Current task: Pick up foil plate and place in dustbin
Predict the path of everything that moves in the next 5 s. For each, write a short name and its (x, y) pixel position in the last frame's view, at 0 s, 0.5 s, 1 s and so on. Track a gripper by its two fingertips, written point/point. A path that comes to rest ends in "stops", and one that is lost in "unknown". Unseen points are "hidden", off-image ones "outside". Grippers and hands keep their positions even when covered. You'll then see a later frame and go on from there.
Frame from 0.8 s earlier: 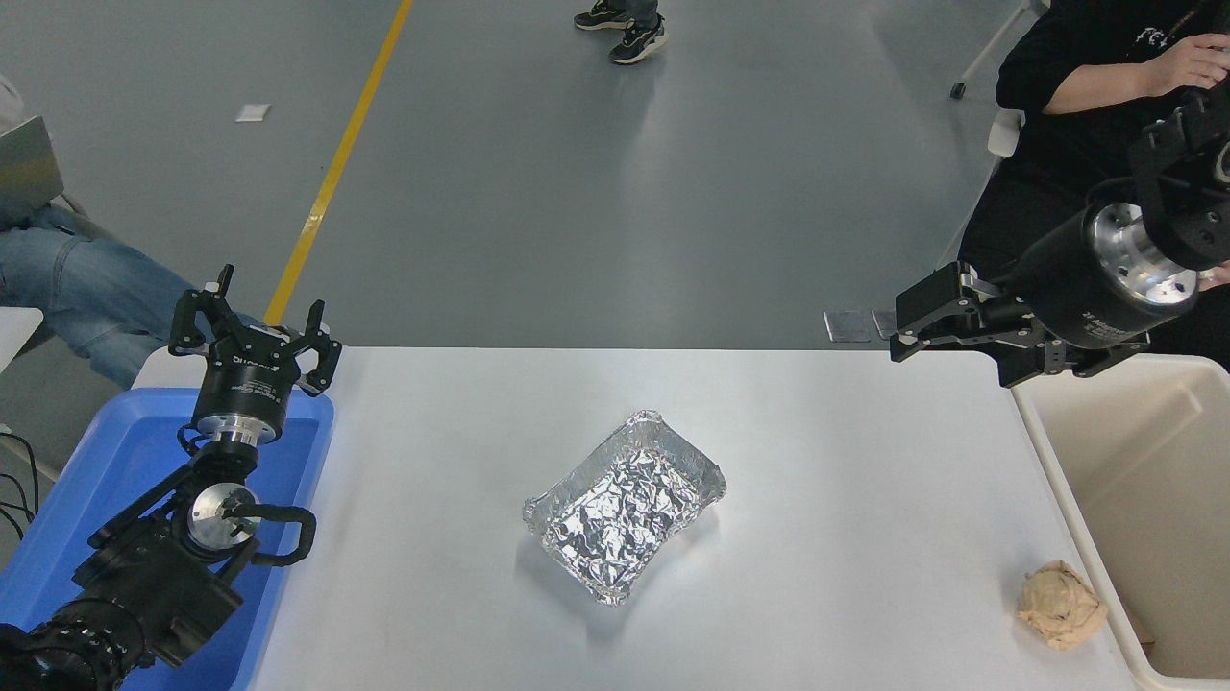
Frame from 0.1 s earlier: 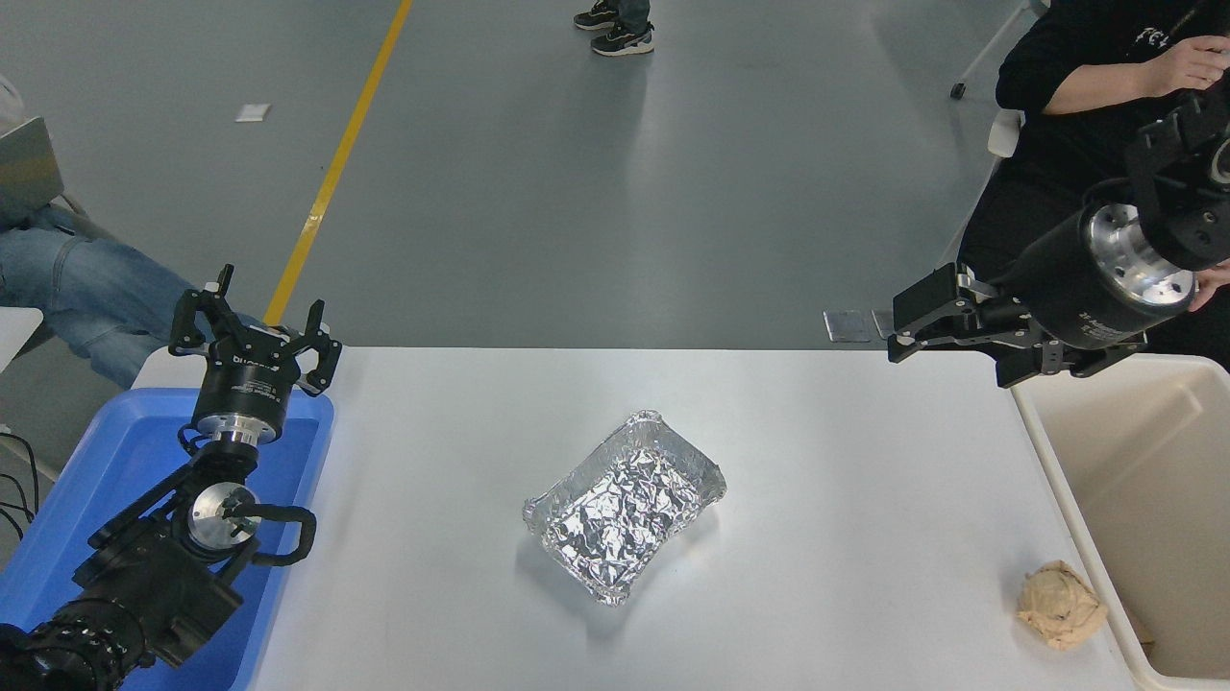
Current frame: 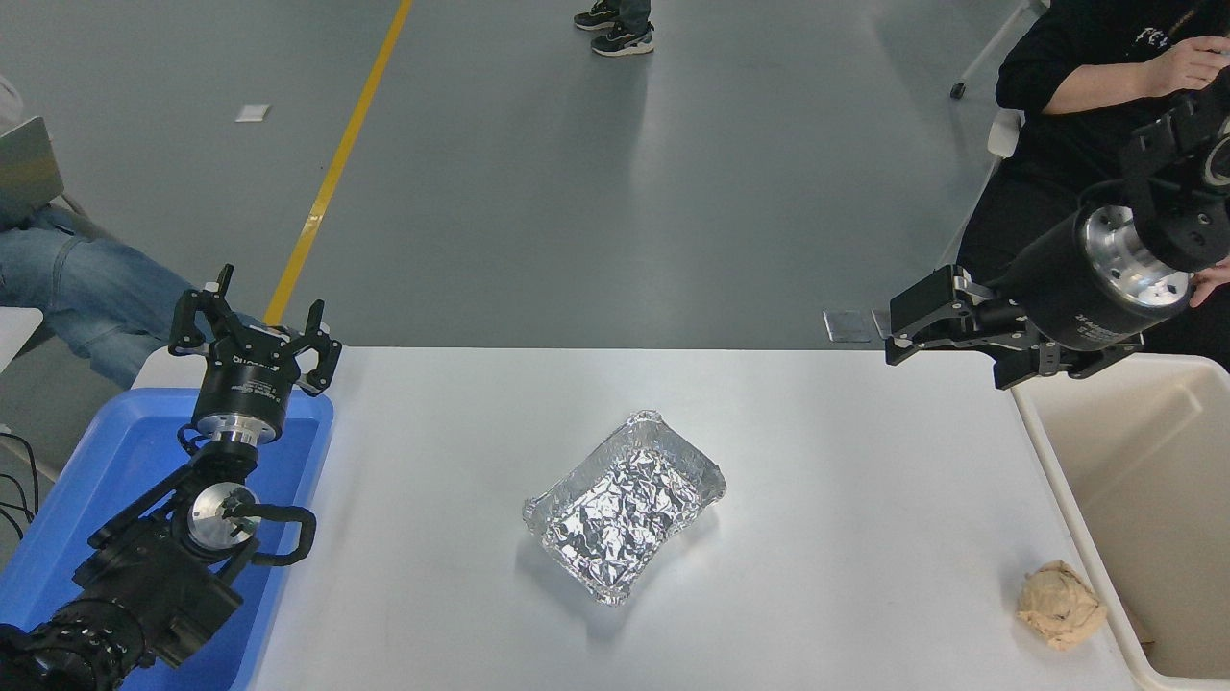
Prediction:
robot's right gripper: (898, 350)/(998, 374) (895, 360)/(995, 383) (891, 369)/(990, 393) (881, 379)/(977, 401) (832, 424)/(922, 443) (754, 466)/(827, 504) (704, 478)/(762, 531) (672, 487)/(725, 542) (659, 495)/(707, 546) (683, 526)/(683, 526) (699, 523)/(699, 523)

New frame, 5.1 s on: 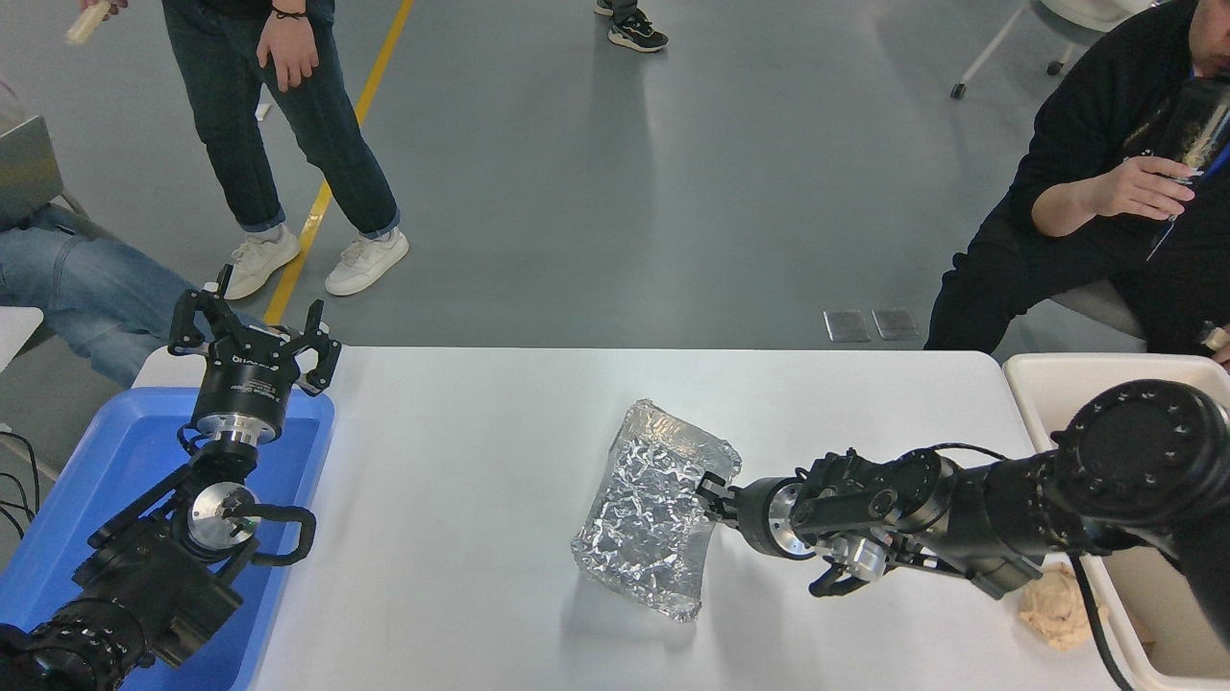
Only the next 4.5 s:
silver foil tray: (655, 509) (733, 431) (792, 274) (835, 218) (957, 210) (1123, 287) (1184, 430) (1143, 574) hidden hidden
robot's right gripper: (709, 515)/(709, 515) (795, 429)/(795, 429) (859, 277)/(859, 277) (893, 198)/(893, 198) (1036, 194)/(1036, 194) outside outside outside (1132, 321)/(1199, 376) (881, 317)/(951, 345)

